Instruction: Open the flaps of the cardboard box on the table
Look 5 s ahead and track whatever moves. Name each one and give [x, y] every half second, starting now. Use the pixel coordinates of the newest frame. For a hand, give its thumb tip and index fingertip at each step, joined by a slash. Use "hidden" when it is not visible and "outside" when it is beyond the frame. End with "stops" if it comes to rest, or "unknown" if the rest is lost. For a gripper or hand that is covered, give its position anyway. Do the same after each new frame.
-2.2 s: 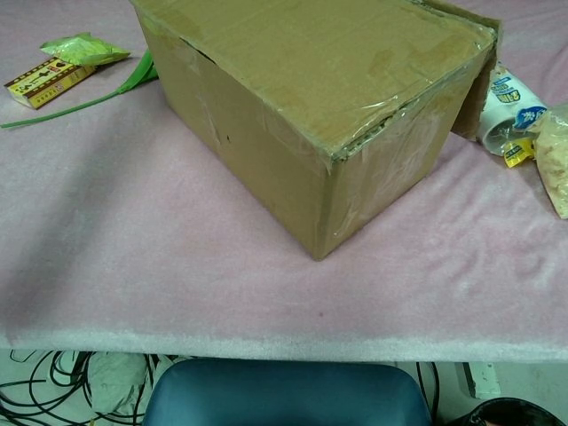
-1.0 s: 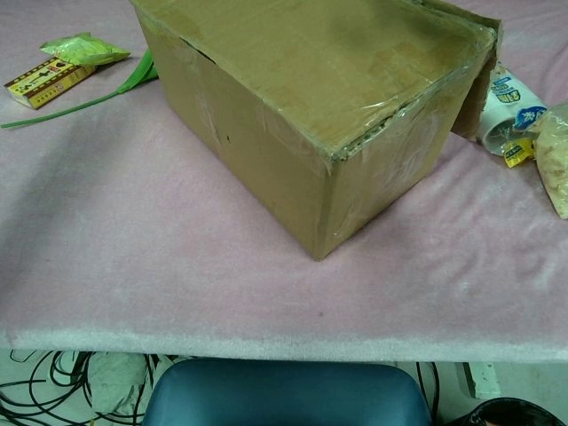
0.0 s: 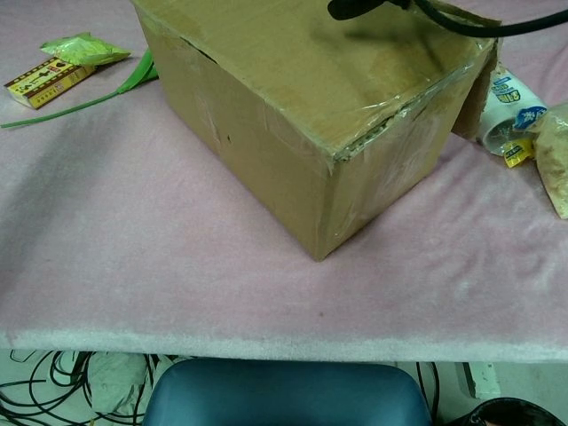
brown cardboard box: [312, 99] [312, 99] [312, 99] [312, 99] [312, 99] [305, 108] [300, 114] stops

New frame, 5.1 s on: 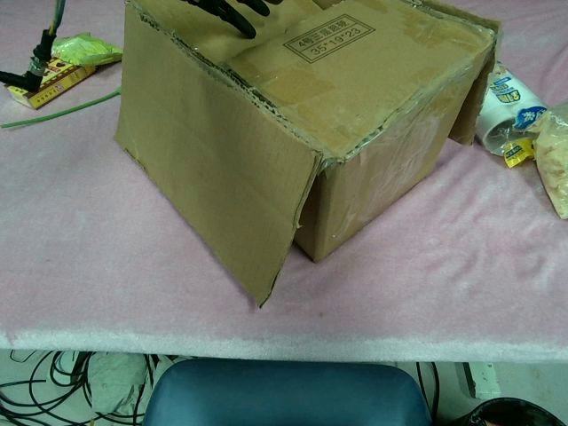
brown cardboard box: [300, 114] [300, 114] [300, 114] [305, 114] [326, 115] [335, 115] [336, 117] [339, 125] [344, 133] stops
cola bottle with blue cap: hidden hidden [250, 89] [254, 91] [283, 93] [312, 90] [304, 92] [280, 96] stops
left robot hand: [257, 0]/[280, 2] [288, 0]/[307, 20] outside outside outside outside outside [426, 0]/[460, 16] outside outside outside

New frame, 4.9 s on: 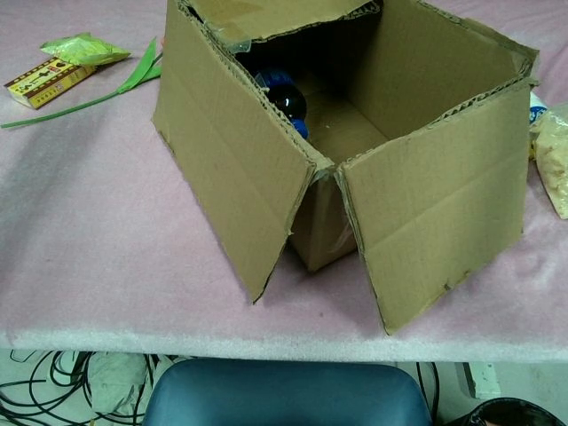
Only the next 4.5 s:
brown cardboard box: [344, 133] [344, 133] [344, 133] [344, 132] [326, 134] stops
cola bottle with blue cap: [280, 96] [280, 96] [280, 96] [279, 94] [269, 92] stops
right robot hand: outside [350, 78]/[355, 18] [312, 117]/[285, 62] [276, 101]/[250, 62] outside outside outside outside outside outside

